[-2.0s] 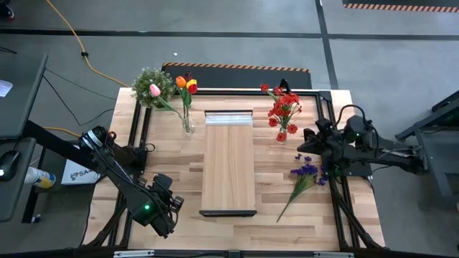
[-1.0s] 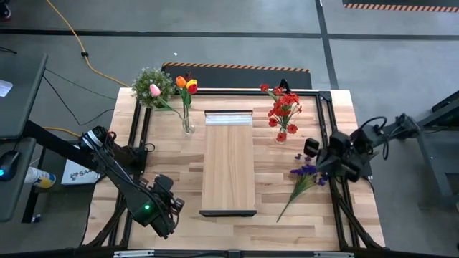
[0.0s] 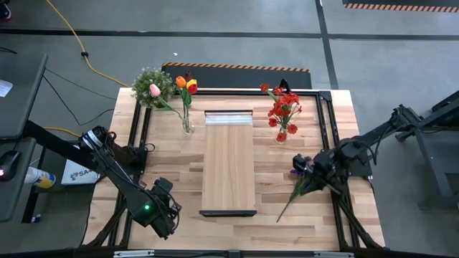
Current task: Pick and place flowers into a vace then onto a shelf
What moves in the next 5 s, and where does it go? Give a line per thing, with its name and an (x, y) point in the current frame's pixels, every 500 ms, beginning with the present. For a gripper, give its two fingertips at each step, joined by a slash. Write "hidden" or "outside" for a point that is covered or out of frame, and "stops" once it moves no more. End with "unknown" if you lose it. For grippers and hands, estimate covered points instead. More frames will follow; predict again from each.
robot's right gripper: (303, 194)/(303, 194) (305, 195)/(305, 195) (302, 200)/(302, 200) (303, 200)/(299, 196) (302, 201)/(296, 195) (299, 201)/(293, 195) (296, 200)/(290, 194) (295, 200)/(289, 194) (291, 199)/(290, 197) (291, 198)/(291, 198) (291, 194)/(291, 194)

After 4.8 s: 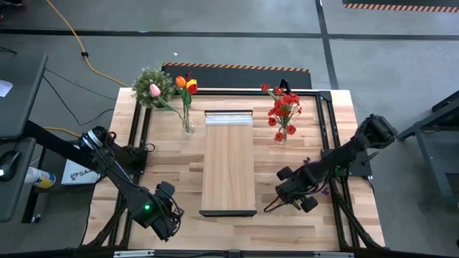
purple flower bouquet: (307, 182) (307, 177) (301, 173) (288, 174) (278, 163) (272, 145) (264, 130) (258, 123) stops
robot's left gripper: (163, 203)/(167, 205) (165, 206)/(169, 208) (166, 208)/(170, 210) (170, 213)/(173, 215) (171, 226)/(175, 228) (188, 230)/(191, 233) (203, 212)/(204, 217) (214, 193)/(216, 198) (227, 173)/(230, 178) (232, 173)/(234, 177) (233, 172)/(235, 176)
robot's right gripper: (290, 196)/(290, 196) (292, 188)/(292, 188) (285, 184)/(285, 184) (278, 183)/(278, 183) (264, 180)/(264, 180) (248, 169)/(248, 169) (246, 151)/(246, 151) (242, 150)/(242, 150) stops

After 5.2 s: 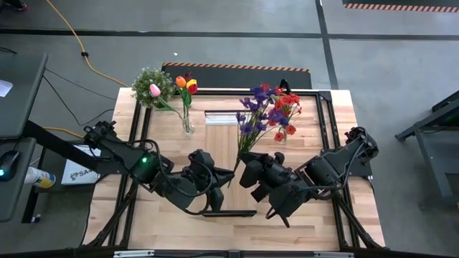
purple flower bouquet: (256, 121) (257, 121) (257, 121) (257, 122) (258, 122) (259, 122) (259, 120) (249, 103) (247, 87) (250, 80) (262, 76)
robot's left gripper: (233, 171)/(235, 175) (231, 168)/(234, 172) (227, 161)/(237, 174) (232, 158)/(240, 169) (233, 157)/(240, 167) (235, 157)/(240, 163) (236, 159)/(238, 161) (233, 145)/(235, 147) (231, 129)/(233, 131) (235, 124)/(236, 126) (246, 121)/(248, 123)
robot's right gripper: (242, 152)/(242, 152) (242, 151)/(242, 151) (241, 153)/(241, 153) (241, 154)/(241, 154) (242, 154)/(242, 154) (242, 154)/(242, 154) (242, 155)/(241, 155) (245, 157)/(242, 156) (258, 137)/(257, 133) (286, 102)/(291, 94) (299, 109)/(299, 100)

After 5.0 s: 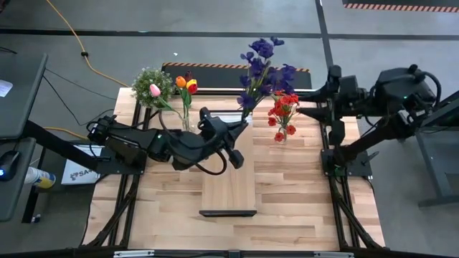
purple flower bouquet: (262, 76) (267, 69) (262, 74) (263, 76) (267, 81) (286, 74) (329, 58) (355, 56) (364, 63) (357, 74) (353, 84)
robot's left gripper: (246, 121)/(248, 123) (254, 116)/(256, 118) (256, 117)/(257, 119) (255, 118)/(257, 120) (255, 118)/(257, 120) (252, 113)/(260, 127) (239, 107)/(252, 123) (234, 109)/(246, 124) (229, 113)/(241, 126) stops
robot's right gripper: (299, 109)/(299, 100) (273, 119)/(272, 110) (256, 113)/(254, 104) (254, 111)/(252, 102) (254, 107)/(254, 106) (265, 96)/(265, 96) (309, 74)/(309, 74) (335, 75)/(335, 75) (352, 81)/(352, 81) (351, 94)/(351, 94) (324, 101)/(324, 101)

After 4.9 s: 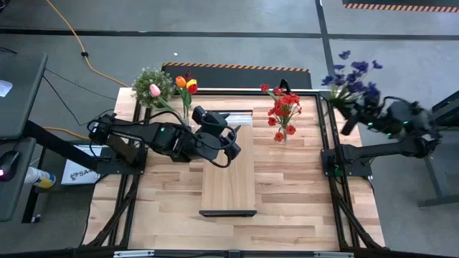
purple flower bouquet: (351, 84) (360, 83) (369, 83) (361, 86) (343, 94) (331, 97) (324, 99) (316, 101) (311, 103) (307, 107) (304, 113)
robot's right gripper: (330, 101)/(330, 101) (325, 95)/(325, 95) (352, 91)/(352, 91) (337, 96)/(337, 96) (319, 104)/(319, 104) (314, 105)/(314, 105) (307, 105)/(307, 105) (302, 108)/(302, 108) (298, 110)/(299, 109) (294, 113)/(296, 112) (291, 119)/(295, 115)

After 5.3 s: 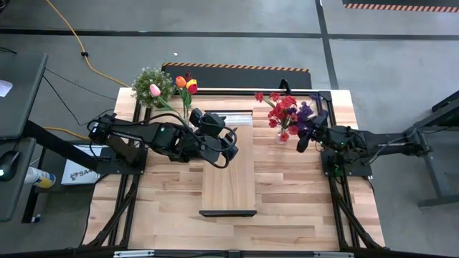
robot's left gripper: (225, 117)/(237, 129) (225, 117)/(237, 128) (225, 117)/(237, 128) (226, 118)/(237, 130) (228, 124)/(239, 136) (226, 130)/(236, 143) (209, 134)/(217, 149) (187, 131)/(194, 147) (177, 127)/(184, 141) (179, 138)/(184, 151) (179, 140)/(182, 152)
robot's right gripper: (290, 124)/(294, 118) (296, 127)/(301, 120) (303, 124)/(307, 116) (311, 127)/(313, 119) (323, 120)/(324, 111) (337, 113)/(337, 106) (351, 108)/(351, 107) (369, 100)/(369, 100) (369, 108)/(369, 108) (378, 105)/(378, 105) (382, 118)/(382, 118)

